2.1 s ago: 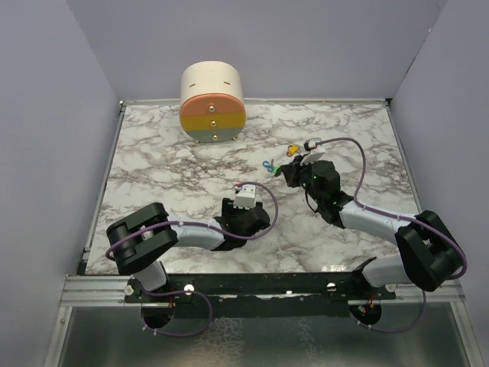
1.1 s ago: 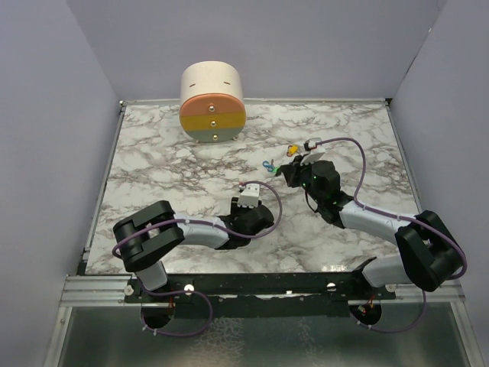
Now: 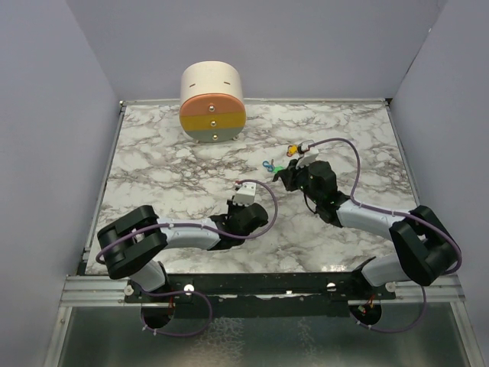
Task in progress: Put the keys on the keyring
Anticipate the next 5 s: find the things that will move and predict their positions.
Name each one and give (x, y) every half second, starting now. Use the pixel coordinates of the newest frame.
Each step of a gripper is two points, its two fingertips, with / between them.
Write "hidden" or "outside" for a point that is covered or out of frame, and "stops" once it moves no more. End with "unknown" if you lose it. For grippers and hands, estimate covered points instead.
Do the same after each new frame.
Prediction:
robot's left gripper: (240, 210)/(243, 210) (239, 212)/(241, 213) (237, 209)/(247, 211) (239, 209)/(247, 211) (243, 210)/(244, 210) (241, 209)/(242, 209) (238, 195)/(238, 195) (247, 189)/(247, 189) stops
robot's right gripper: (279, 171)/(280, 171) (279, 172)/(280, 172) (279, 173)/(280, 173) (279, 173)/(280, 173) (279, 173)/(280, 173) (277, 174)/(278, 173) (265, 183)/(266, 182) (255, 189)/(256, 188) (253, 190)/(253, 190) stops

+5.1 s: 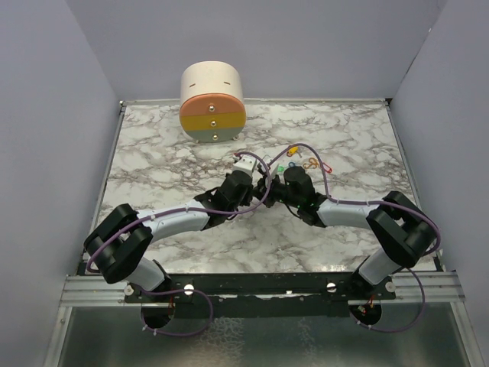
black carabiner keyring: hidden hidden hidden hidden hidden hidden hidden hidden (247, 203) (253, 192) (269, 187)
robot's left gripper: (245, 188)/(246, 188) (245, 187)/(245, 187) (245, 187)/(245, 187) (245, 187)/(245, 187) (245, 188)/(245, 188) (245, 189)/(245, 189) (245, 187)/(245, 187) (244, 186)/(245, 186) (233, 178)/(247, 180) (214, 175)/(240, 175) (207, 187)/(233, 187)
robot's right gripper: (249, 192)/(250, 191) (249, 193)/(250, 192) (249, 193)/(250, 192) (249, 193)/(250, 192) (249, 193)/(250, 192) (249, 194)/(249, 193) (247, 195)/(248, 195) (247, 195)/(247, 195) (247, 196)/(248, 195) (250, 190)/(251, 189) (269, 177)/(270, 177)

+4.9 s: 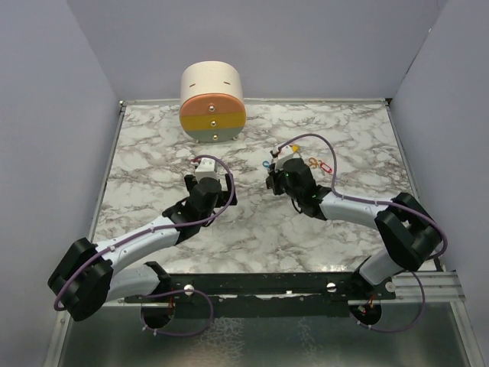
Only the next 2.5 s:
robot's left gripper: (207, 187)/(233, 187) (206, 189)/(233, 189) (204, 192)/(231, 191) (200, 200)/(226, 199) stops
robot's right gripper: (269, 177)/(269, 177) (269, 178)/(273, 176) (277, 183)/(292, 180) (306, 192)/(326, 199) (332, 195)/(348, 210) (340, 197)/(354, 215)

